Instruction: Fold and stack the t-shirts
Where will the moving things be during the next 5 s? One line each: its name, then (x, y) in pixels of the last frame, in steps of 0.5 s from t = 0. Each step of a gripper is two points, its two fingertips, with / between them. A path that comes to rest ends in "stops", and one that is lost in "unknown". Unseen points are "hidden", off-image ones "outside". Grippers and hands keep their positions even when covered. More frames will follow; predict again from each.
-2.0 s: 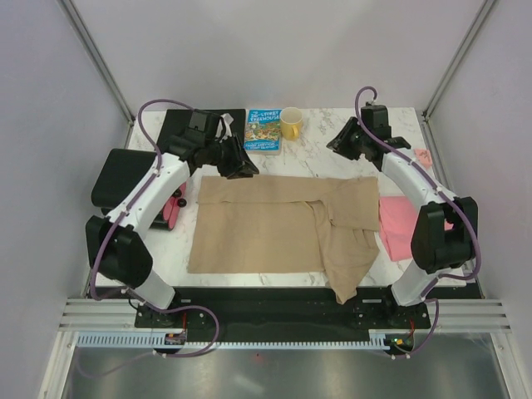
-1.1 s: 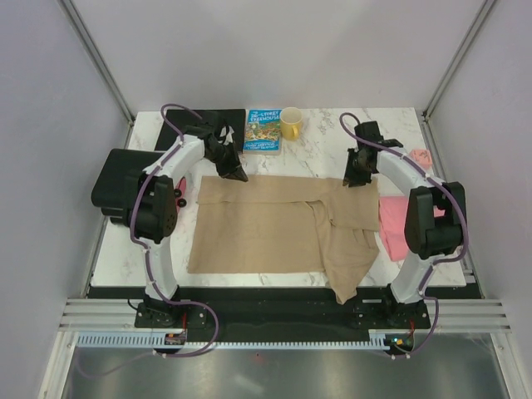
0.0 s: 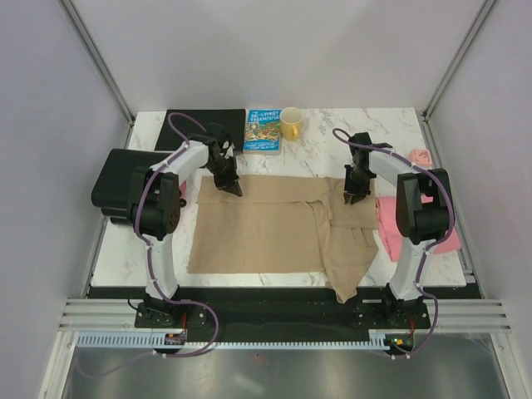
tan t-shirt: (286, 228) (284, 228) (283, 228) (283, 228) (283, 227) (283, 227) (285, 224) (285, 214) (286, 206) stops
robot's left gripper: (241, 194)/(241, 194) (239, 193)/(239, 193) (237, 189)/(237, 189) (231, 187)/(231, 187) (234, 191)/(234, 191) (233, 188)/(233, 188) (232, 188)/(232, 188) (227, 178)/(227, 178) (231, 170)/(231, 170) (232, 169)/(232, 169) (229, 165)/(232, 164)
robot's right gripper: (346, 202)/(350, 203) (338, 202)/(342, 202) (333, 200)/(337, 200) (334, 199)/(339, 199) (340, 171)/(346, 172) (340, 185)/(346, 185) (348, 184)/(348, 184) (349, 171)/(349, 171) (351, 165)/(351, 165) (354, 165)/(354, 165) (354, 160)/(359, 161)

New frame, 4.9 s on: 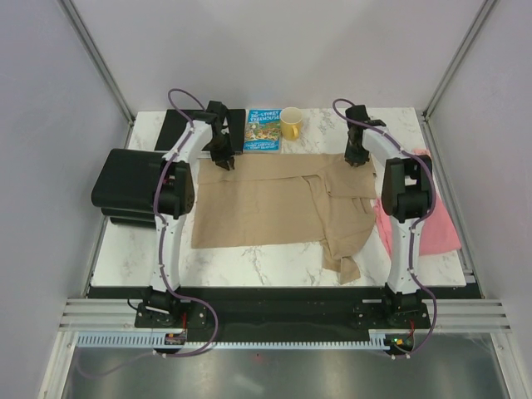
robot's left gripper: (230, 169)/(233, 168) (224, 174)/(228, 173) (214, 201)/(218, 200) (218, 206)/(222, 205) (217, 208)/(222, 207) (217, 209)/(222, 208) (217, 209)/(222, 207) (218, 207)/(222, 206) (220, 205)/(224, 204) (219, 208)/(223, 207) (217, 222)/(221, 221)
robot's right gripper: (354, 164)/(357, 165) (356, 168)/(363, 170) (343, 226)/(354, 227) (338, 259)/(350, 260) (339, 271)/(353, 271) (333, 272)/(347, 271) (339, 273)/(348, 272) (344, 255)/(344, 255) (343, 238)/(343, 238) (357, 263)/(357, 263) (348, 250)/(354, 250)

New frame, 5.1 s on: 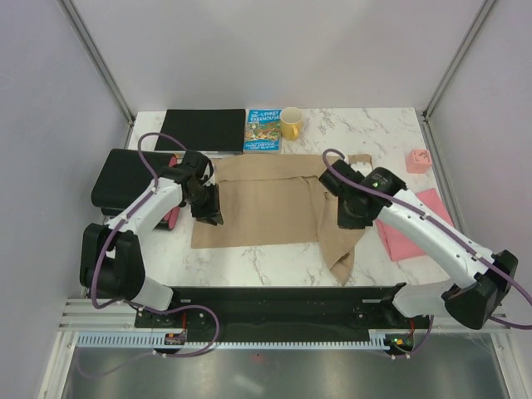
robot's left gripper: (217, 223)/(222, 222) (224, 227)/(228, 226) (230, 231)/(230, 231) (238, 222)/(238, 222) (235, 230)/(235, 230) (230, 235)/(230, 235) (221, 236)/(221, 236) (227, 215)/(227, 215) (226, 172)/(226, 172) (226, 172)/(226, 172) (213, 170)/(213, 170)
robot's right gripper: (348, 227)/(348, 227) (352, 180)/(352, 180) (350, 177)/(350, 177) (353, 168)/(353, 168) (349, 164)/(349, 164) (351, 160)/(351, 160) (354, 157)/(354, 157) (354, 158)/(354, 158) (354, 161)/(354, 161) stops

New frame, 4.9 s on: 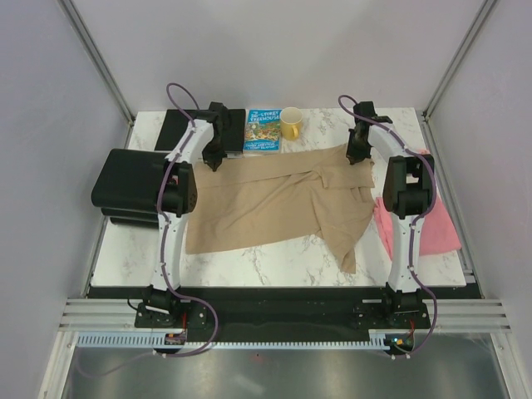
robot's left gripper: (215, 170)/(215, 170) (217, 167)/(217, 167) (232, 141)/(233, 141) (228, 188)/(230, 188) (229, 210)/(230, 210) (225, 221)/(227, 221) stops
robot's right gripper: (352, 163)/(352, 163) (356, 166)/(356, 166) (359, 129)/(363, 130) (329, 207)/(336, 206) (335, 247)/(345, 245) (337, 278)/(347, 276) (330, 277)/(343, 275) (334, 275)/(336, 275) (339, 256)/(339, 256) (343, 214)/(343, 214) (332, 190)/(332, 190)

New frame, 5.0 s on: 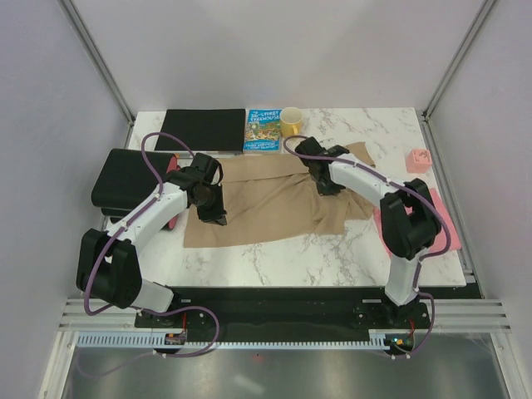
robot's left gripper: (224, 222)/(225, 222) (224, 223)/(225, 223) (224, 225)/(225, 225) (224, 225)/(225, 225) (224, 225)/(225, 225) (215, 228)/(217, 227) (200, 238)/(207, 238) (205, 234)/(212, 233) (211, 220)/(217, 220) stops
robot's right gripper: (335, 193)/(335, 193) (327, 188)/(338, 186) (336, 210)/(344, 209) (337, 225)/(348, 228) (338, 224)/(338, 224) (342, 209)/(342, 209) (348, 201)/(348, 201) (333, 220)/(333, 220) (319, 239)/(323, 240) (349, 235)/(357, 237) (352, 245)/(364, 250)

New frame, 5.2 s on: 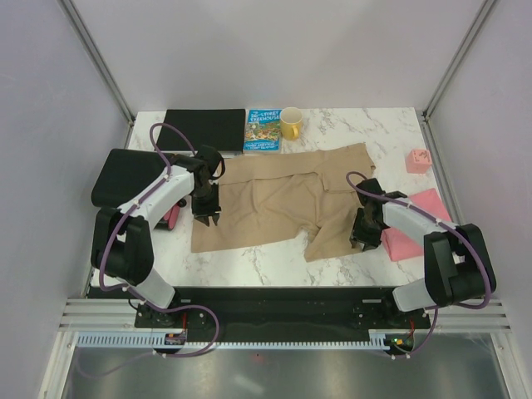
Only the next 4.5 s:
tan t-shirt: (284, 199) (284, 200) (284, 200) (284, 199) (284, 199) (285, 200) (287, 198) (287, 195) (286, 192) (285, 189)
robot's left gripper: (210, 224)/(216, 223) (209, 226)/(215, 226) (204, 241)/(211, 241) (198, 248)/(210, 247) (196, 251)/(207, 250) (200, 249)/(200, 249) (199, 234)/(199, 234) (195, 225)/(195, 225) (186, 222)/(186, 222) (192, 209)/(192, 209)
robot's right gripper: (353, 246)/(361, 249) (357, 249)/(357, 249) (360, 227)/(360, 227) (356, 230)/(356, 230) (354, 230)/(354, 230) (355, 228)/(355, 228) (358, 213)/(358, 213) (365, 217)/(365, 217) (366, 222)/(366, 222) (355, 180)/(355, 180)

